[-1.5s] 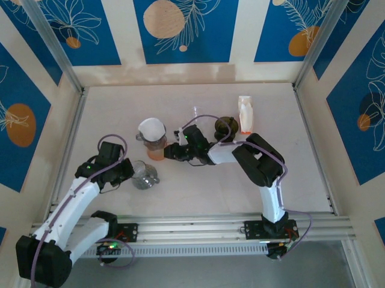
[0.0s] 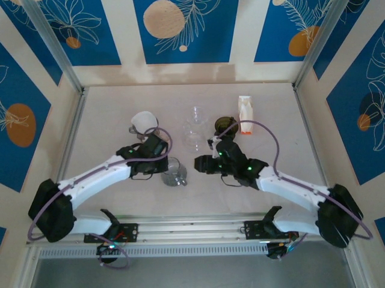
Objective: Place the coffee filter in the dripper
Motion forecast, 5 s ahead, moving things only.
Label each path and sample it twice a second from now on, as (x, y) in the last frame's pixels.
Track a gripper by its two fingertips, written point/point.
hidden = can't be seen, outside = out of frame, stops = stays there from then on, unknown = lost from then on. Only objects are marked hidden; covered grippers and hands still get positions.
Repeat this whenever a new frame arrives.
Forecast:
gray glass pitcher: (174, 173) (179, 175) (185, 176) stops
clear dripper: (197, 116) (197, 116) (197, 116) (197, 116) (197, 116) (196, 116) (195, 115) (202, 109) (206, 115) (187, 155) (183, 163)
robot's left gripper: (163, 166)/(163, 166) (175, 168)/(177, 168) (170, 158)/(187, 159) (159, 158)/(179, 161) (154, 157)/(174, 162) (154, 158)/(174, 162) (152, 159)/(173, 163) (151, 158)/(172, 162) (147, 157)/(168, 160) (142, 155)/(164, 158) (140, 154)/(162, 157)
robot's right gripper: (195, 162)/(202, 162) (211, 166)/(220, 166) (211, 150)/(223, 152) (208, 115)/(219, 117) (204, 109)/(213, 110) (205, 113)/(212, 114) (205, 114)/(206, 114) (210, 108)/(211, 108) (220, 109)/(221, 109) (195, 151)/(196, 151) (192, 159)/(192, 158)

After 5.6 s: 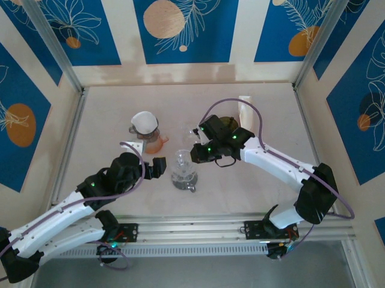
robot's right gripper: (193, 158)/(195, 157) (190, 158)/(201, 156) (210, 135)/(221, 136) (236, 116)/(245, 117) (244, 106)/(250, 108) stops

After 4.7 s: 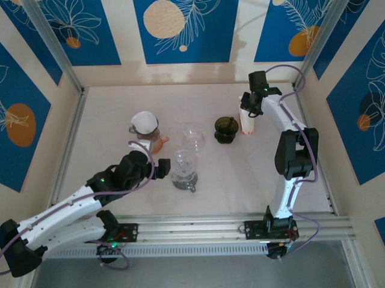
white paper coffee filter: (246, 116) (246, 116) (246, 116) (246, 116) (246, 116) (247, 117) (238, 127) (210, 148) (192, 162) (188, 162) (184, 160)
robot's right gripper: (246, 106)/(251, 108) (246, 109)/(251, 111) (247, 108)/(252, 109) (248, 107)/(252, 109) (250, 108)/(250, 108) (253, 105)/(253, 105) (255, 107)/(256, 108) (217, 132)/(218, 132) (195, 152)/(196, 152) (179, 150)/(179, 150) (173, 155)/(173, 155)

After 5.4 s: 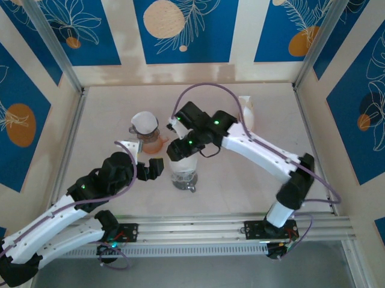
robot's left gripper: (138, 154)/(160, 158) (158, 153)/(173, 156) (159, 156)/(171, 159) (159, 160)/(169, 161) (159, 160)/(170, 162) (158, 161)/(170, 162) (158, 158)/(173, 160) (161, 161)/(170, 163) stops
robot's right gripper: (171, 156)/(180, 151) (194, 156)/(205, 152) (193, 156)/(204, 153) (195, 159)/(201, 157) (191, 163)/(203, 159) (190, 168)/(203, 163) (189, 168)/(203, 163) (190, 168)/(203, 163) (184, 157)/(198, 152) (183, 161)/(197, 156) (182, 164)/(196, 159)

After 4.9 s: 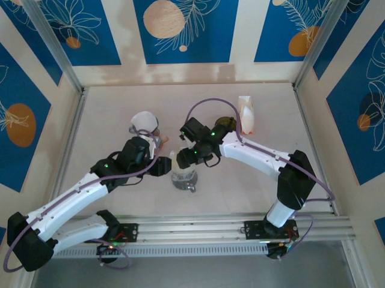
robot's right gripper: (182, 164)/(196, 159) (182, 166)/(195, 160) (182, 166)/(195, 160) (182, 166)/(195, 160) (182, 163)/(195, 157) (189, 167)/(203, 161) (189, 162)/(203, 158) (195, 158)/(208, 155) (189, 160)/(203, 156) (191, 163)/(205, 160) (191, 160)/(205, 156)

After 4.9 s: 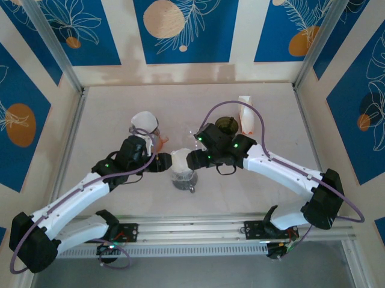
gray glass pitcher: (185, 176) (185, 176) (185, 176) (185, 176) (184, 177) (180, 173) (176, 167) (173, 160) (169, 154) stops
clear dripper: (183, 164) (183, 164) (183, 164) (183, 164) (183, 164) (180, 160) (175, 153) (170, 146) (165, 140) stops
white paper coffee filter: (183, 160) (183, 160) (182, 160) (182, 160) (182, 160) (178, 155) (174, 149) (169, 142) (165, 136) stops
robot's left gripper: (158, 160)/(170, 159) (156, 159)/(172, 158) (149, 155)/(162, 153) (145, 168)/(153, 165) (143, 165)/(151, 162) (140, 164)/(148, 161) (136, 165)/(145, 162) (135, 166)/(145, 162) (132, 166)/(148, 160) stops
robot's right gripper: (191, 162)/(205, 158) (197, 154)/(211, 150) (207, 169)/(219, 166) (204, 187)/(209, 186) (194, 186)/(198, 187) (187, 184)/(190, 185) (178, 172)/(181, 173) (173, 163)/(176, 164) (186, 167)/(195, 169) (204, 136)/(215, 140) (198, 130)/(208, 133)

